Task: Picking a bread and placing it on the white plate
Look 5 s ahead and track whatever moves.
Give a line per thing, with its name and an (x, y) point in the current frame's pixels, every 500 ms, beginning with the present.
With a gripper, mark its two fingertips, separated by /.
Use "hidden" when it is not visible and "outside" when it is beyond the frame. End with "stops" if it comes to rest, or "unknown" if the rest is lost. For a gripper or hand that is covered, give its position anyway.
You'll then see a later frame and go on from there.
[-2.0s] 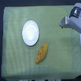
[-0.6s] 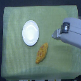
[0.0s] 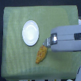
golden bread loaf: (42, 53) (42, 53) (42, 53) (42, 53) (42, 53) (42, 54) (42, 54) (41, 52) (39, 48) (38, 45) (35, 40)
robot gripper: (46, 47)/(56, 49) (42, 49)/(52, 51) (40, 50)/(49, 52) (40, 49)/(49, 50) (40, 49)/(48, 51) (41, 50)/(48, 51) (41, 50)/(47, 51) (39, 48)/(46, 49) (38, 44)/(45, 45) (37, 40)/(44, 42) (34, 35)/(41, 36)

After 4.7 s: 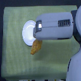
golden bread loaf: (38, 44) (34, 37) (30, 31) (26, 25) (27, 25) (28, 25) (33, 26) stops
robot gripper: (36, 39)/(43, 40) (33, 32)/(39, 34) (29, 26)/(36, 27) (25, 19)/(32, 21) (26, 19)/(33, 21) (26, 19)/(33, 21) (25, 19)/(34, 20) (24, 19)/(35, 20) (25, 19)/(36, 20) (26, 18)/(36, 19) (35, 20)/(46, 21)

